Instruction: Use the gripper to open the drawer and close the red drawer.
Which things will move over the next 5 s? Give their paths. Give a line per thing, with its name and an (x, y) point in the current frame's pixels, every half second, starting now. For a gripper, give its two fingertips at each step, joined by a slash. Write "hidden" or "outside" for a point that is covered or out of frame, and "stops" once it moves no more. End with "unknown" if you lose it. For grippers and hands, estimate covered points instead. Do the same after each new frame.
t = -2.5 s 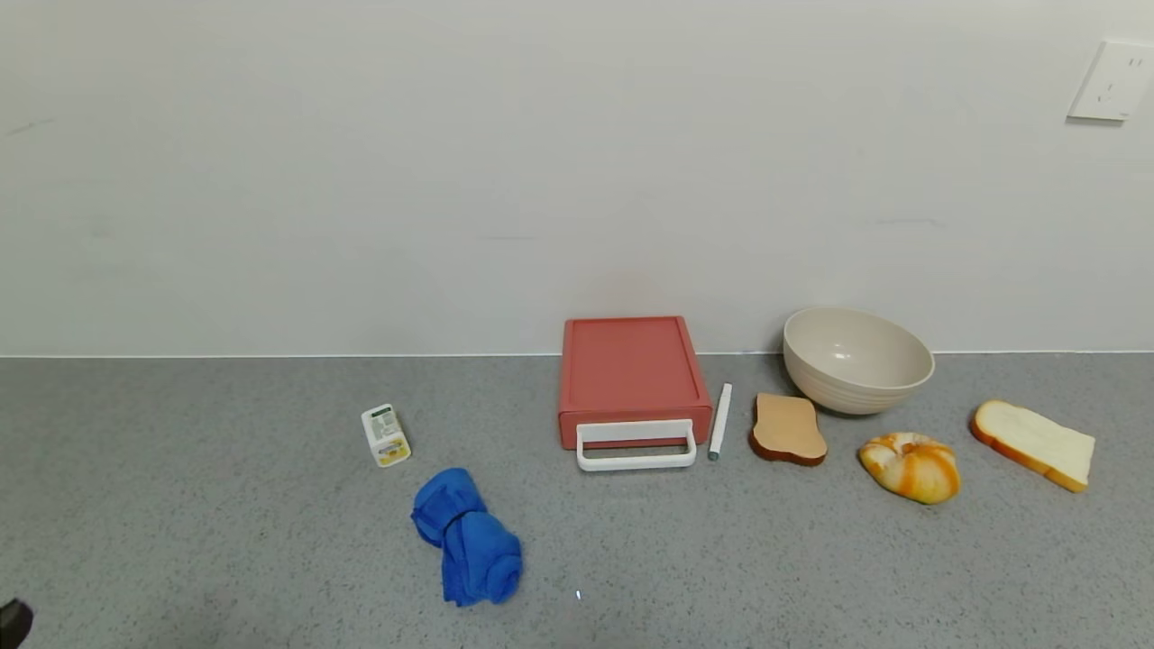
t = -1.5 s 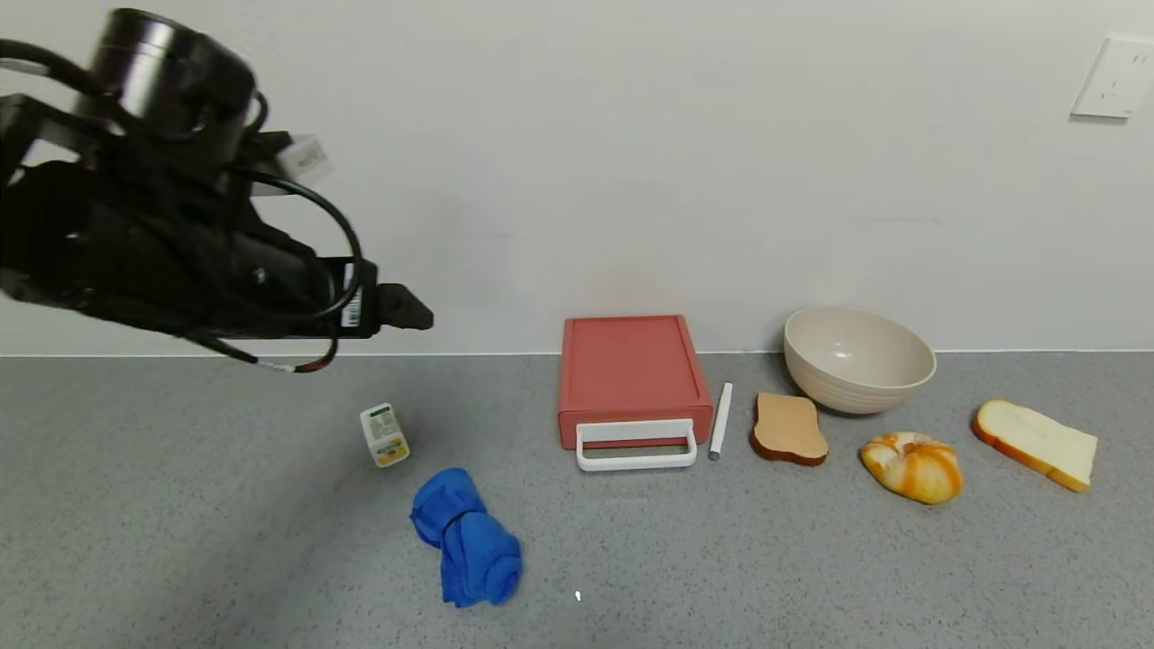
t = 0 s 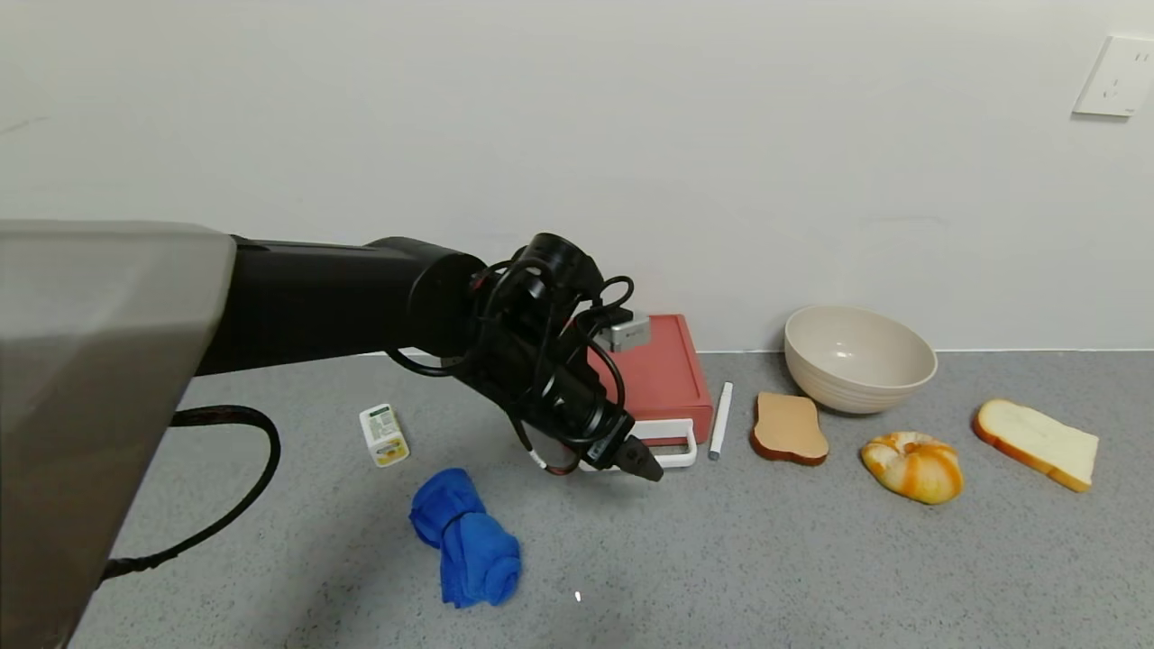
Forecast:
red drawer with white handle: (633, 397) (633, 397) (633, 397) (633, 397) (633, 397) (633, 397) (634, 401) (636, 415) (637, 429) (639, 444) (641, 458)
robot's left gripper: (597, 435)/(659, 479) (601, 444)/(659, 491) (609, 438)/(657, 493) (593, 441)/(637, 504) (589, 452)/(630, 516) (587, 456)/(626, 521) (585, 473)/(623, 542) (584, 489)/(623, 561) (584, 516)/(625, 595) (584, 538)/(627, 624) (587, 557)/(630, 647)

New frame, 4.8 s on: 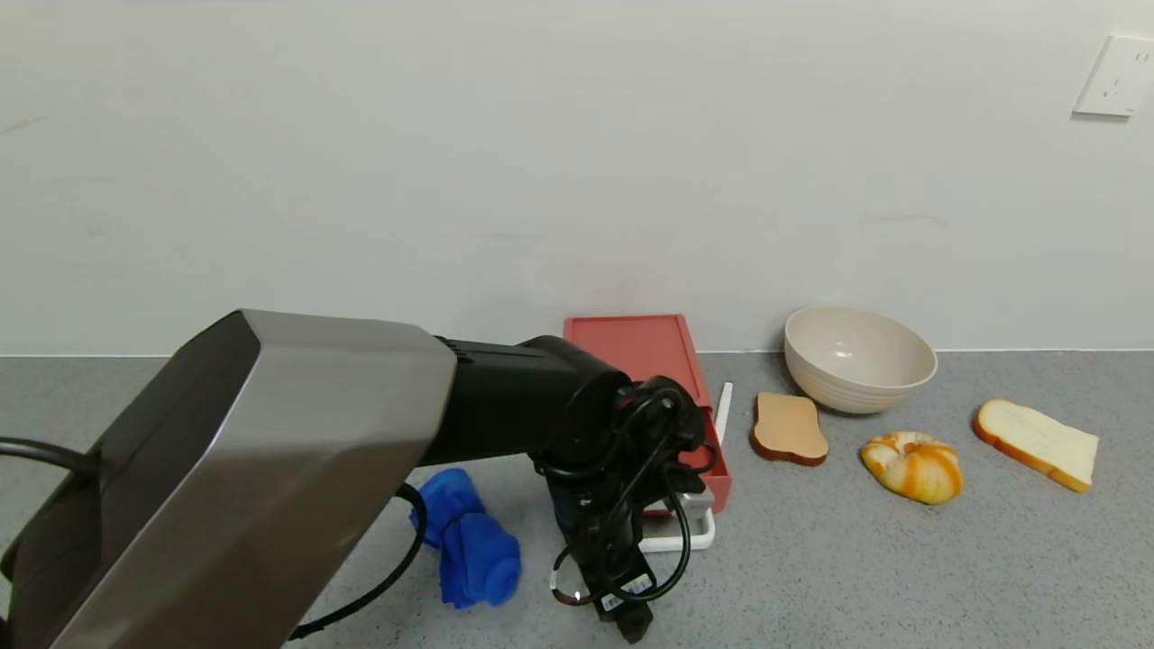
red drawer with white handle: (640, 452) (643, 466) (646, 481) (647, 496) (649, 509) stops
robot's left gripper: (588, 550)/(631, 640) (588, 572)/outside (589, 593)/outside (589, 611)/outside (588, 625)/outside (589, 625)/outside (590, 584)/outside (543, 492)/(625, 570) (462, 430)/(553, 455) (429, 417)/(523, 422) (425, 422)/(520, 421)

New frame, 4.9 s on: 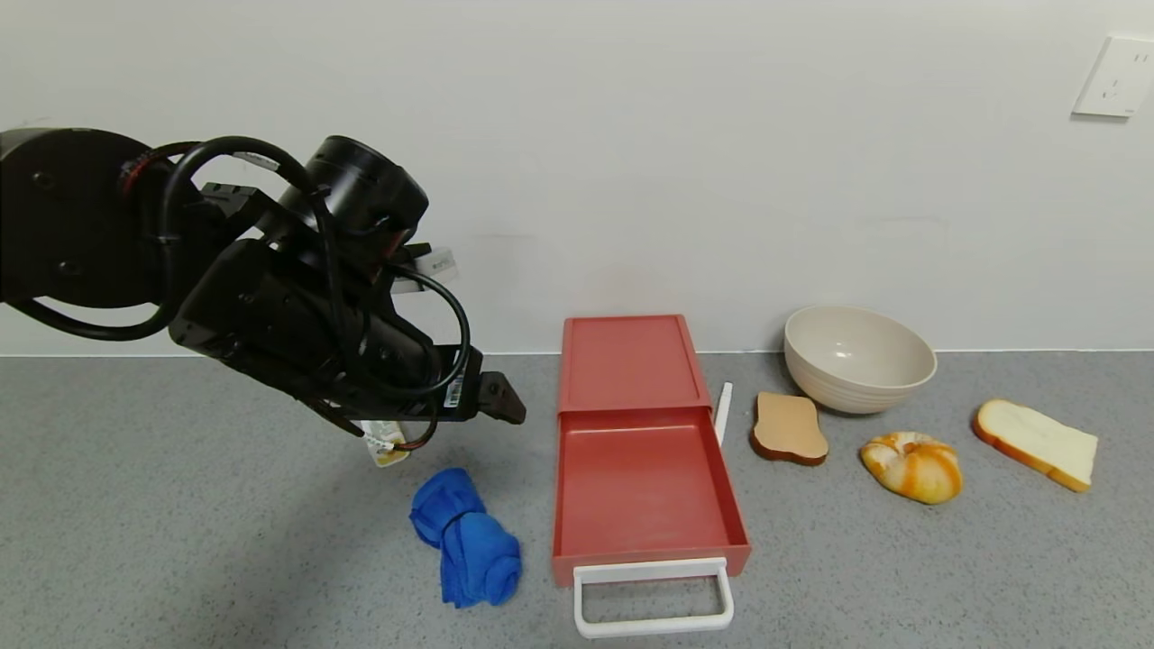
robot's left gripper: (425, 420)/(521, 422) (411, 449)/(517, 435) (426, 488)/(537, 474) (486, 551)/(601, 546) (533, 588)/(646, 588) (554, 634)/(667, 641) (574, 642)/(682, 647) (575, 632)/(682, 637) (595, 608)/(701, 612) (602, 592)/(705, 594) (598, 580)/(698, 582)

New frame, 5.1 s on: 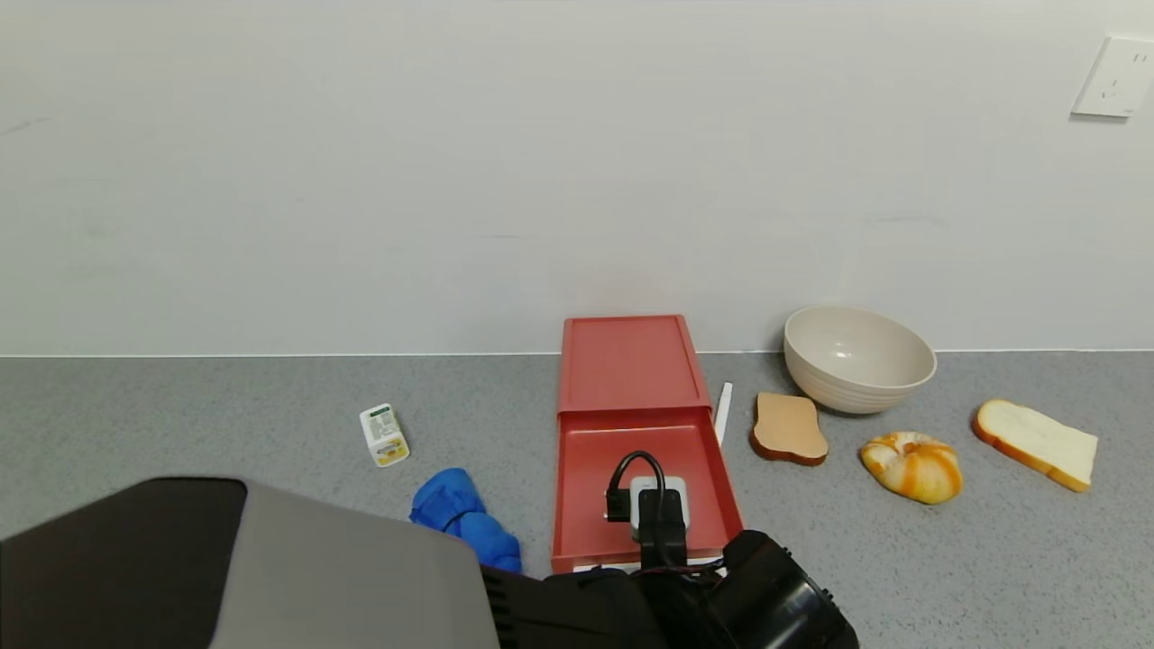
red drawer with white handle: (647, 510) (644, 500) (642, 483) (640, 464) (638, 444) (635, 422) (635, 409) (633, 397) stops
robot's left gripper: (601, 576)/(701, 579) (600, 558)/(696, 561) (599, 534)/(692, 537) (597, 509)/(684, 510) (599, 483)/(682, 486) (592, 463)/(670, 466) (591, 442)/(667, 446) (587, 426)/(660, 430) (587, 424)/(659, 428) (576, 389)/(656, 398) (529, 289)/(628, 320)

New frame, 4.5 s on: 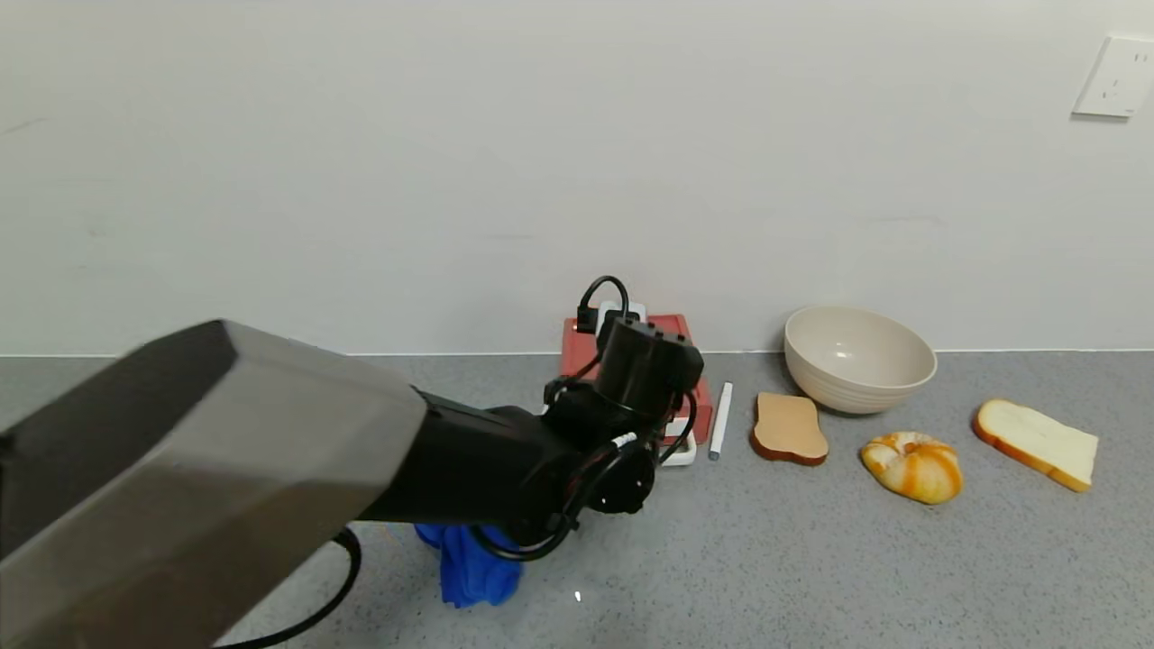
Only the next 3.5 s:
robot's left gripper: (574, 384)/(656, 394) (524, 286)/(622, 319) (350, 295)/(443, 338) (127, 380)/(249, 426) outside/(58, 550) outside outside outside

